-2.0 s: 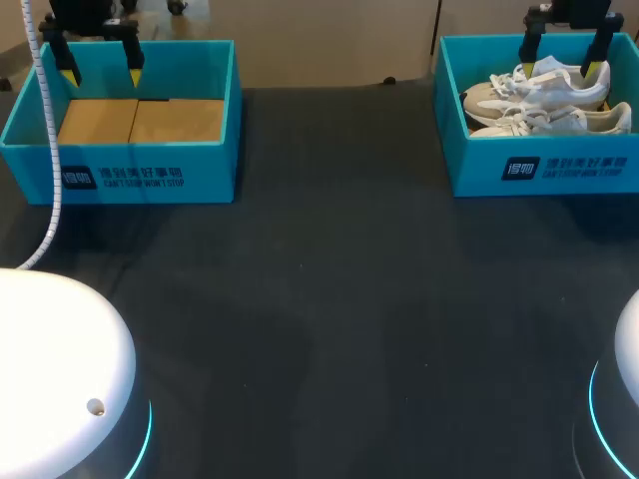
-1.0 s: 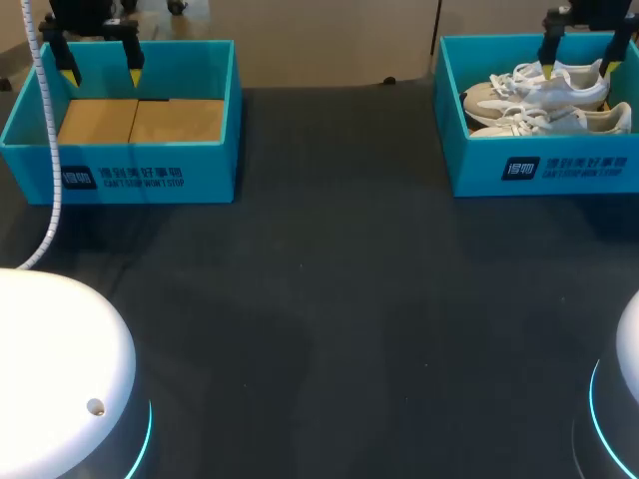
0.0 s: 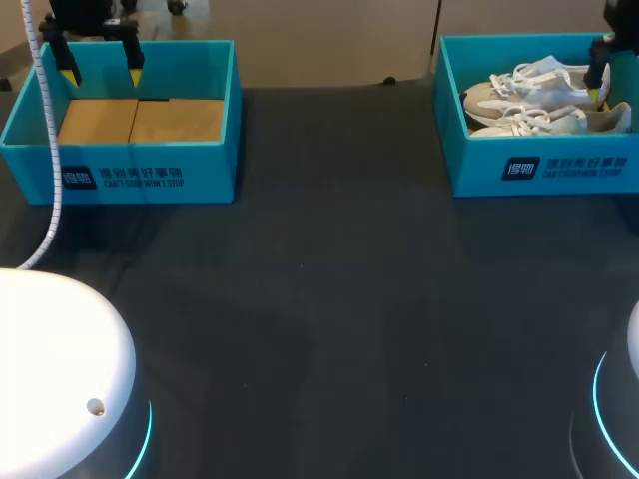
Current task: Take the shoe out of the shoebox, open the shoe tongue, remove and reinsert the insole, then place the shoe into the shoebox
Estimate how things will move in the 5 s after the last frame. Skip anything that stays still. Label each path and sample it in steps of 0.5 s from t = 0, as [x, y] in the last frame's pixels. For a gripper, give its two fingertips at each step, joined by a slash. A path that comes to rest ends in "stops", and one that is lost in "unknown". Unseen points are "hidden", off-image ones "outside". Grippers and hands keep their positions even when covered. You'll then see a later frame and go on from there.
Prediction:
white sneaker: [550, 133] [550, 133] [550, 133] [550, 133] [550, 133] [550, 130] [552, 116] [559, 103] [564, 90] [569, 61] [564, 32]
robot's right gripper: [593, 102]/outside [595, 113]/outside [598, 123]/[636, 117] [605, 126]/[636, 122] [601, 135]/[631, 132] [610, 139]/[626, 138] [617, 135]/[622, 134] [627, 116]/[633, 116] [636, 98]/outside outside outside

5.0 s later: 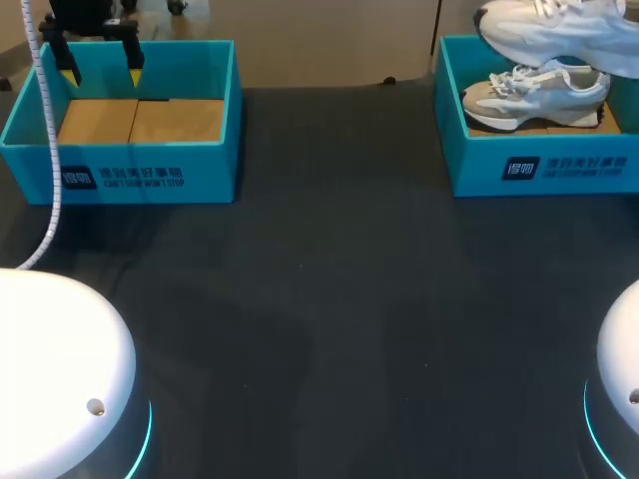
white sneaker: [564, 32] [534, 39] [477, 80] [434, 125] [430, 130] [405, 166] [367, 222] [361, 256] [342, 292] [328, 307] [315, 319]
robot's right gripper: outside [631, 42]/[637, 41] [580, 86]/[587, 85] [541, 126]/[549, 125] [537, 133]/[545, 132] [515, 169]/[523, 168] [473, 224]/[481, 223] [461, 264]/[468, 263] [443, 299]/[450, 298] [426, 315]/[433, 315] [411, 327]/[417, 326]

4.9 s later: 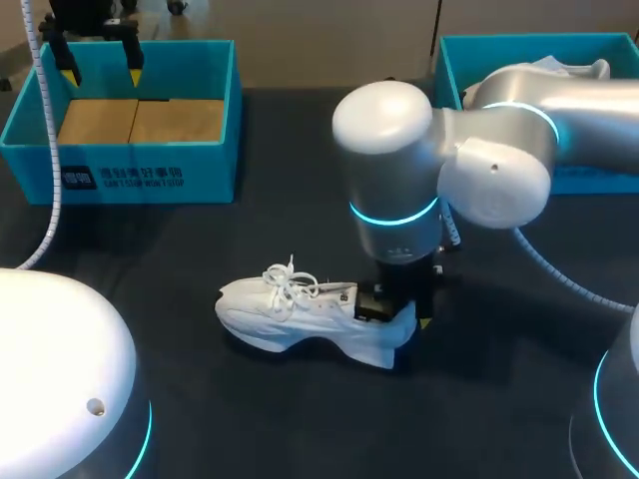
robot's right gripper: [412, 326]/[419, 325] [405, 327]/[416, 327] [379, 318]/[423, 317] [379, 288]/[436, 281] [423, 286]/[471, 263] [450, 281]/[486, 259] [472, 284]/[483, 256] [473, 300]/[470, 264] [481, 304]/[476, 264] [495, 334]/[493, 290] [484, 342]/[487, 300]

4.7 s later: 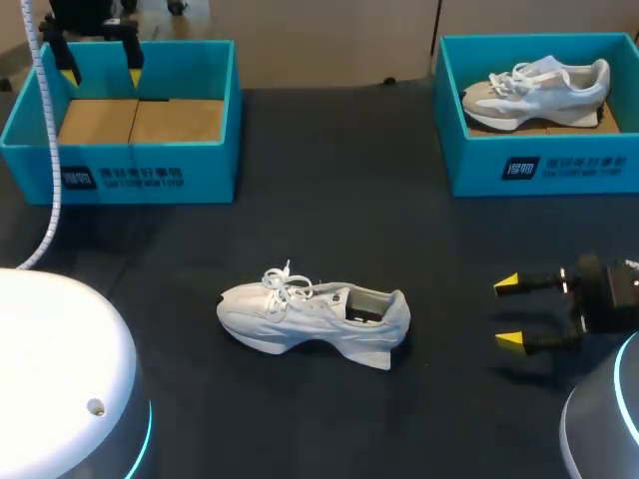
white sneaker: [315, 320] [315, 320] [315, 320] [315, 320] [315, 320] [315, 320] [315, 320] [319, 317] [332, 314] [341, 314] [342, 315]
robot's right gripper: [497, 338]/[495, 293] [468, 345]/[473, 303] [428, 353]/[437, 309] [404, 352]/[415, 309] [386, 350]/[397, 306] [373, 351]/[385, 307] [365, 351]/[377, 308] [366, 347]/[374, 310] [390, 333]/[391, 296] [401, 331]/[399, 295] [399, 335]/[397, 298]

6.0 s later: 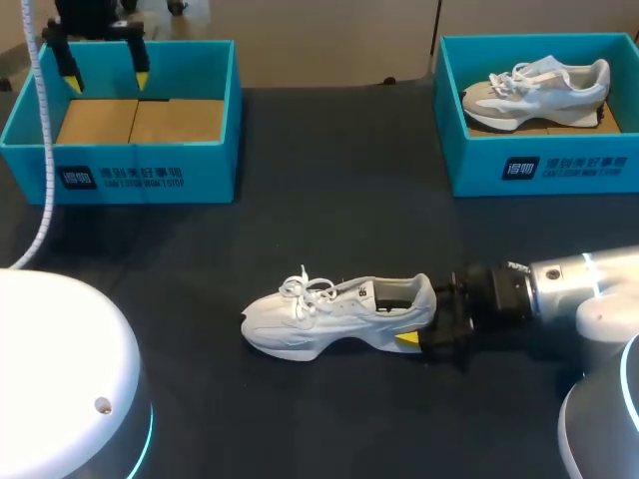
robot's left gripper: [86, 91]/[139, 87] [113, 130]/[169, 126] [138, 161]/[196, 162] [158, 176]/[216, 174] [240, 224]/[299, 225] [289, 259]/[349, 256] [302, 267]/[362, 265] [327, 281]/[384, 282] [325, 287]/[379, 292] [327, 295]/[370, 302] [332, 290]/[360, 294]

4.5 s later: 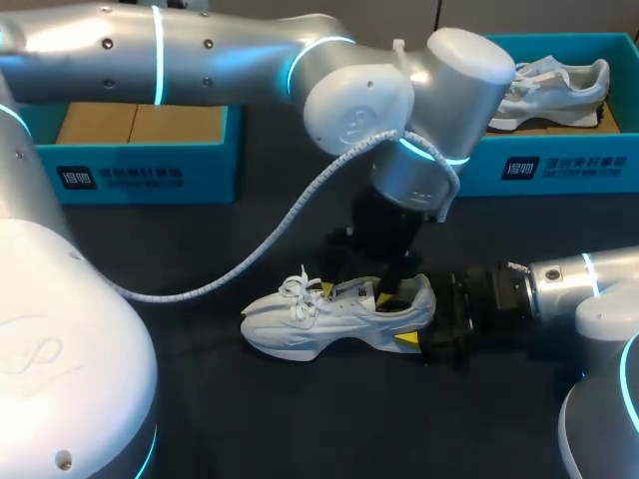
robot's left gripper: [327, 295]/[370, 302] [332, 290]/[360, 294] [332, 290]/[346, 292] [325, 285]/[327, 286] [287, 280]/[290, 281] [266, 296]/[269, 296] [250, 302]/[261, 300] [239, 275]/[286, 264] [265, 249]/[291, 249] [298, 247]/[298, 248] [304, 243]/[304, 244]

